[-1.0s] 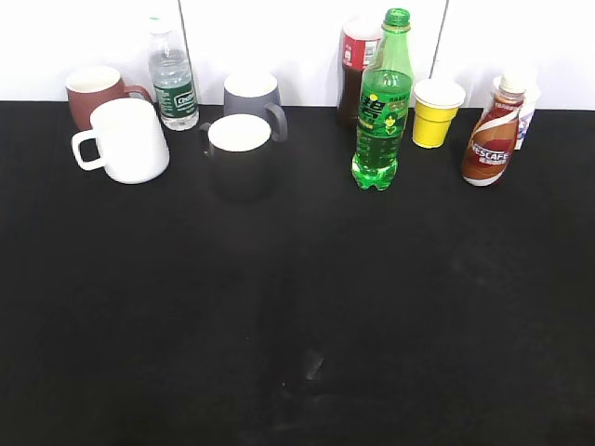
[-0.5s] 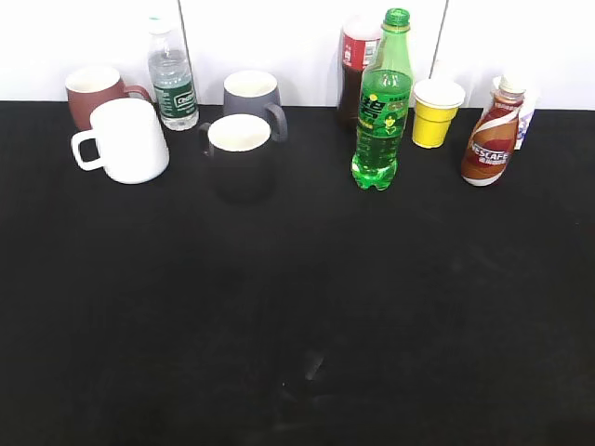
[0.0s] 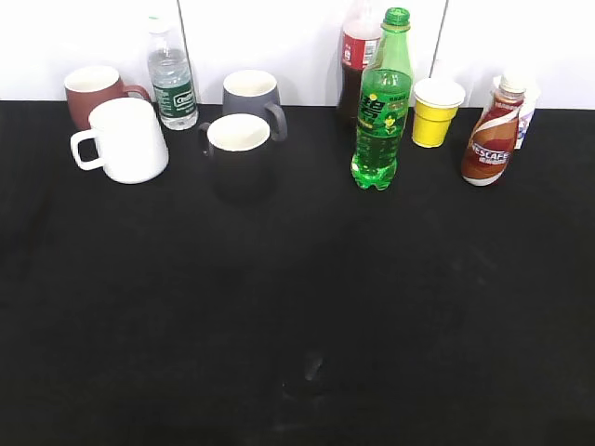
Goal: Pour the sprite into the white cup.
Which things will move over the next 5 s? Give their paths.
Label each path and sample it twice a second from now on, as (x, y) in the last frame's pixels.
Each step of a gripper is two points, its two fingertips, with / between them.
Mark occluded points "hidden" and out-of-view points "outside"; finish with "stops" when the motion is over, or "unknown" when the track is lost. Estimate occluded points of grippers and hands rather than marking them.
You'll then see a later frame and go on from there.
white mug: (125, 140) (126, 141) (136, 155) (147, 169) (154, 179) (154, 179) (154, 179) (157, 184) (169, 207) (179, 217) (179, 214)
green Sprite bottle: (382, 105) (382, 105) (382, 105) (382, 105) (383, 105) (384, 104) (383, 98) (351, 69) (275, 85) (271, 84) (270, 75)
robot's left gripper: outside (42, 153)/(84, 152) (85, 135)/(89, 135) (34, 126)/(38, 127) (110, 140)/(115, 141) (111, 140)/(115, 141) (111, 140)/(115, 142) (111, 140)/(115, 142) (135, 161)/(139, 163) (149, 162)/(153, 164) (149, 160)/(153, 162)
robot's right gripper: outside outside outside outside (450, 128)/(501, 117) (361, 134)/(405, 125) (357, 144)/(388, 138) (315, 88)/(343, 69) (291, 105)/(300, 66) (301, 59)/(305, 19) (305, 47)/(308, 8)

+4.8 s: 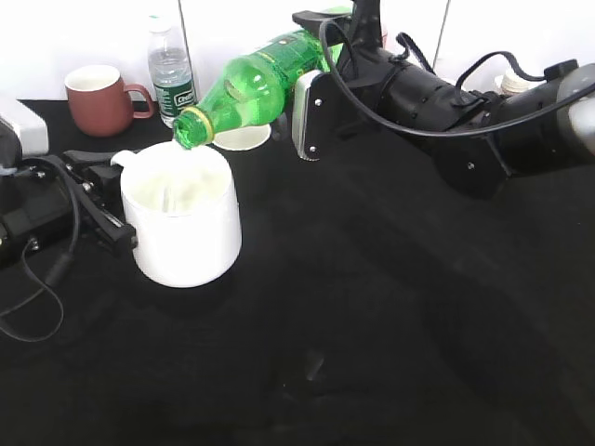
white mug: (179, 213) (179, 215) (176, 213) (175, 212) (146, 172) (117, 138) (133, 143) stops
green Sprite bottle: (271, 77) (270, 72) (269, 69) (268, 69) (301, 19) (322, 8) (326, 7) (362, 49) (375, 91) (377, 101) (377, 101)
robot's left gripper: (149, 160)/(153, 162) (149, 161)/(153, 163) (146, 161)/(150, 163) (143, 160)/(147, 162) (125, 138)/(129, 140) (40, 110)/(45, 110) (89, 131)/(94, 131) (53, 165)/(83, 167) (81, 149)/(112, 155) (85, 224)/(119, 226) outside
robot's right gripper: (304, 50)/(308, 10) (306, 42)/(310, 2) (306, 38)/outside (305, 36)/outside (295, 38)/(318, 2) (297, 54)/(328, 38) (300, 53)/(331, 40) (335, 81)/(364, 75) (353, 140)/(387, 133) (369, 182)/(414, 172) (514, 187)/(579, 173)

